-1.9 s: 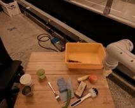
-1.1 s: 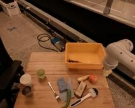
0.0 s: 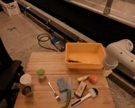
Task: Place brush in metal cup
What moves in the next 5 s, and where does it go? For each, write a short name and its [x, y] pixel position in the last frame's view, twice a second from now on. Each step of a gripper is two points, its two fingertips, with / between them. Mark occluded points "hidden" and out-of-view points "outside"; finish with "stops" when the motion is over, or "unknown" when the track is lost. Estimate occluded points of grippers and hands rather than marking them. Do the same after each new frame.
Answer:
white dish brush: [85, 97] [85, 97] [85, 97] [85, 97] [85, 97] [85, 97] [85, 97] [85, 97] [86, 99] [85, 99] [88, 93]
robot's right gripper: [104, 77]/[101, 65] [104, 77]/[101, 65] [102, 82]/[98, 69] [97, 92]/[92, 79] [97, 92]/[91, 79] [93, 95]/[88, 83] [90, 99]/[85, 87] [89, 103]/[84, 92] [88, 100]/[85, 95] [86, 98]/[86, 97] [89, 93]/[89, 92]

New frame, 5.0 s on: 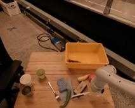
white dish brush: [88, 93] [91, 81] [86, 79] [80, 76] [71, 76] [56, 79] [48, 81] [46, 81] [39, 80] [26, 83] [24, 84]
robot's right gripper: [89, 93]/[89, 92] [93, 82]/[92, 81] [81, 76]/[81, 75] [81, 76]/[81, 75] [77, 76]/[76, 75] [61, 77]/[60, 76] [52, 78]/[52, 78] [52, 78]/[52, 77] [44, 77]/[43, 76] [32, 78]/[31, 77] [32, 78]/[31, 77]

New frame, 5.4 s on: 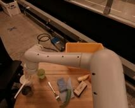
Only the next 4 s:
white dish brush: [23, 85] [22, 88] [21, 92] [20, 94] [22, 95] [23, 95] [22, 95] stops
robot's right gripper: [29, 80]/[28, 79] [29, 82]/[28, 81] [26, 86]/[25, 86] [23, 92]/[21, 92] [25, 91]/[24, 90] [29, 89]/[28, 89] [27, 88]/[26, 87] [30, 90]/[23, 87] [34, 92]/[19, 85]

